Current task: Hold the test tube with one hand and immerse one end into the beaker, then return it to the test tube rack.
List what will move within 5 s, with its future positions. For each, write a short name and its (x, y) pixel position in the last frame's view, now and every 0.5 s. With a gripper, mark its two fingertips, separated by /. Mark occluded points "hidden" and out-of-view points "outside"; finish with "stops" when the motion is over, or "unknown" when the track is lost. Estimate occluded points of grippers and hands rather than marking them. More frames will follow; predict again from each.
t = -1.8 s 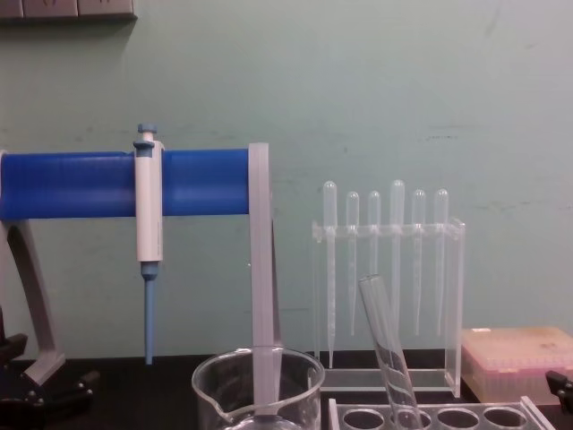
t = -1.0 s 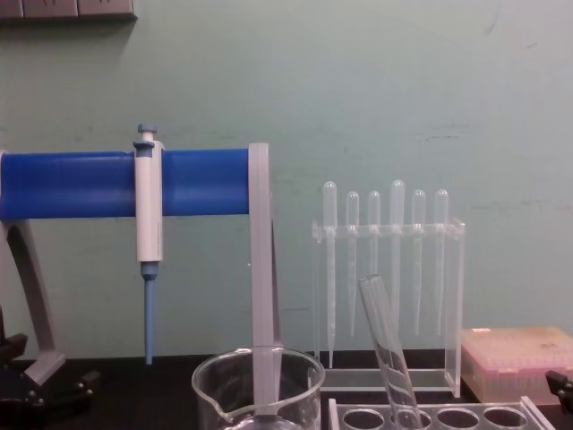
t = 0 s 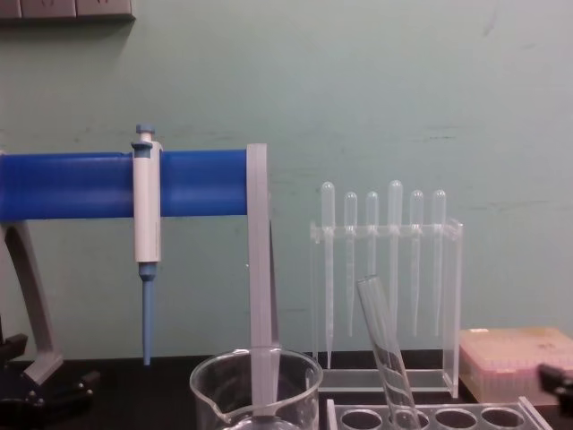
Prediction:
glass test tube: (401, 397) (401, 397) (401, 397) (401, 397) (404, 395) (409, 347) (412, 296) stops
robot's right gripper: (548, 377)/outside (393, 384)/(449, 329) (330, 356)/(384, 312) (336, 356)/(378, 319) (350, 337)/(370, 321) (363, 275)/(377, 267) (372, 219)/(386, 213) stops

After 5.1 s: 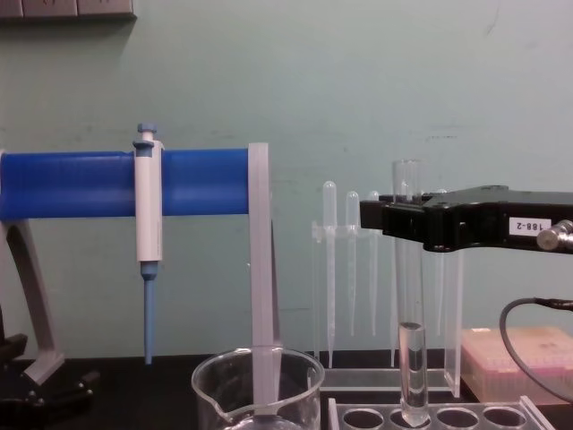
glass test tube: (410, 294) (410, 294) (410, 294) (410, 294) (402, 286) (363, 247) (315, 247) (254, 305) (262, 375) stops
robot's right gripper: (370, 216)/(384, 211) (370, 216)/(384, 211) (370, 216)/(384, 211) (370, 216)/(384, 211) (370, 216)/(384, 211) (352, 197)/(367, 192) (256, 144)/(272, 140) (214, 228)/(229, 221) (223, 299)/(239, 291) stops

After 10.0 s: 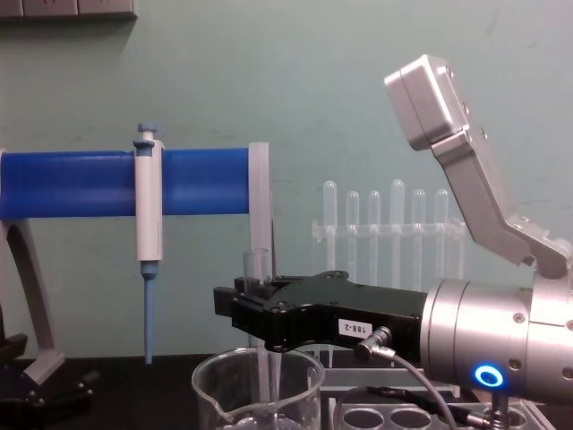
glass test tube: (263, 376) (263, 376) (263, 376) (263, 376) (263, 376) (263, 376) (263, 376) (263, 376) (262, 372) (261, 366) (280, 217)
robot's right gripper: (224, 300)/(239, 292) (224, 300)/(239, 292) (224, 300)/(239, 292) (224, 300)/(239, 292) (224, 300)/(239, 292) (224, 300)/(239, 292) (224, 300)/(239, 292) (224, 300)/(239, 292) (224, 300)/(239, 292) (223, 289)/(238, 281) (241, 133)/(258, 129)

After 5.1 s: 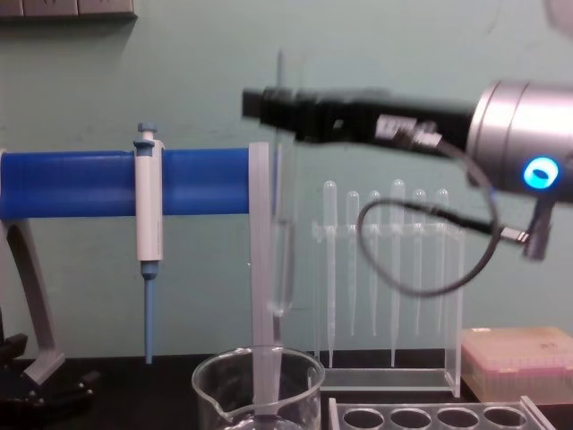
glass test tube: (285, 184) (381, 214) (409, 296) (415, 316) (428, 316) (416, 300) (397, 315) (391, 327) (403, 347) (404, 365) (402, 381)
robot's right gripper: (252, 107)/(269, 103) (346, 139)/(362, 134) (371, 219)/(386, 212) (364, 239)/(379, 233) (370, 234)/(385, 227) (345, 218)/(361, 212) (334, 238)/(349, 232) (333, 247)/(349, 240) (350, 268)/(365, 259) (350, 286)/(366, 278) (339, 313)/(372, 293)

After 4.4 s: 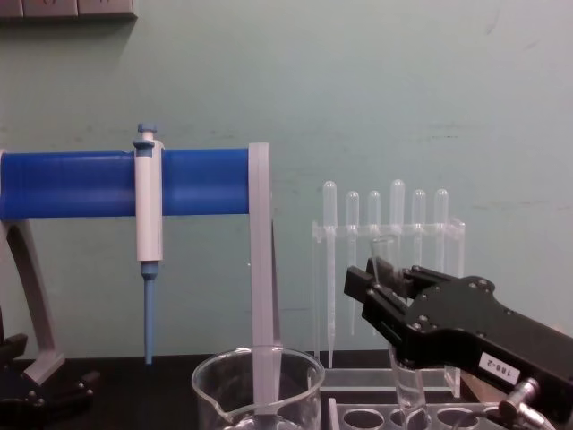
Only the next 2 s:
glass test tube: (405, 362) (402, 378) (400, 394) (399, 400) (399, 400)
robot's right gripper: (352, 282)/(367, 274) (341, 310)/(369, 294) (388, 275)/(455, 239) (571, 305)/outside (554, 401)/outside

